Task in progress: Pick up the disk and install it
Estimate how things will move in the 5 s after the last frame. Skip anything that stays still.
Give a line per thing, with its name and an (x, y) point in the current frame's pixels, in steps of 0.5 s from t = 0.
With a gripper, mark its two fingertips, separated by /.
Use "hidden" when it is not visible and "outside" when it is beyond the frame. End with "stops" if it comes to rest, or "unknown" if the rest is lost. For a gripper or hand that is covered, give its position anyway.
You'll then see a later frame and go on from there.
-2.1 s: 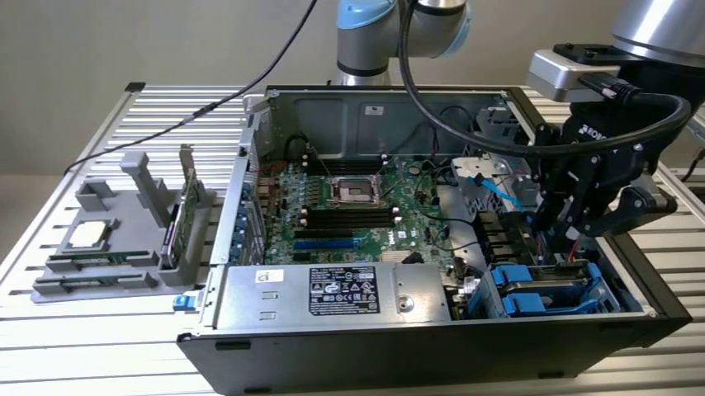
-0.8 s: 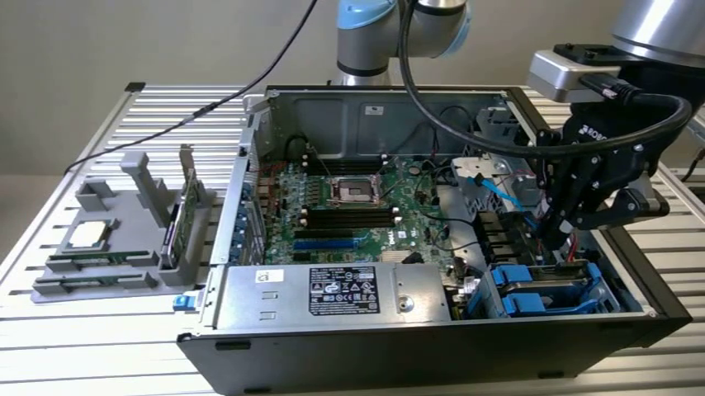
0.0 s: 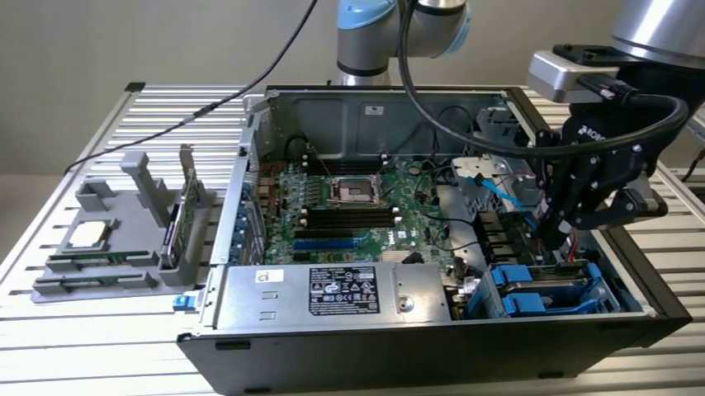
black cable connector: (545, 239) (544, 244) (543, 248) (542, 253) (542, 258) (543, 260) stops
gripper: (546, 238)/(550, 242) (545, 243)/(549, 248) (545, 248)/(549, 253) (543, 252)/(547, 257) (544, 254)/(547, 259) (545, 255)/(548, 260) stops

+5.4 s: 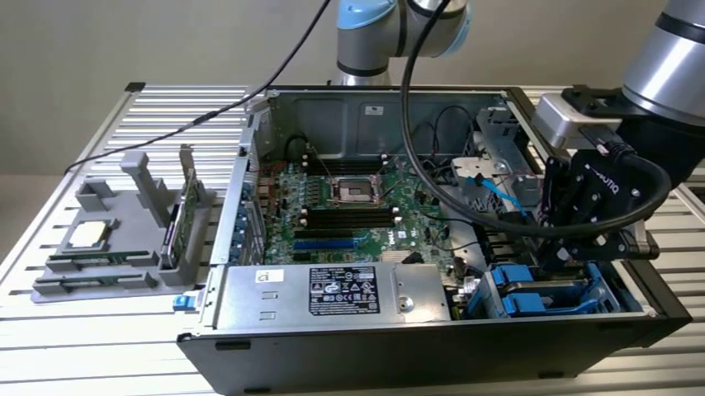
gripper: (546, 261)/(549, 266) (546, 263)/(549, 268) (546, 264)/(549, 269) (546, 263)/(549, 269) (541, 255)/(555, 278) (540, 251)/(558, 281) (542, 247)/(561, 277) (547, 240)/(567, 270) (548, 231)/(568, 262) (543, 227)/(563, 258) (545, 223)/(565, 254)

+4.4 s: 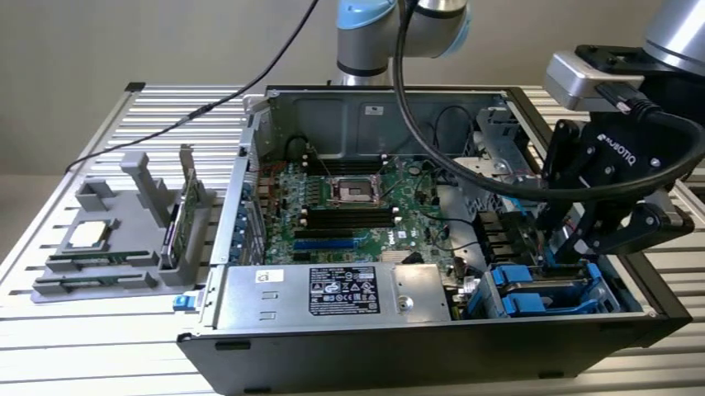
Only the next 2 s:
gripper: (544, 227)/(564, 258) (544, 225)/(564, 256) (552, 215)/(573, 246) (558, 218)/(572, 238) (563, 226)/(566, 230)

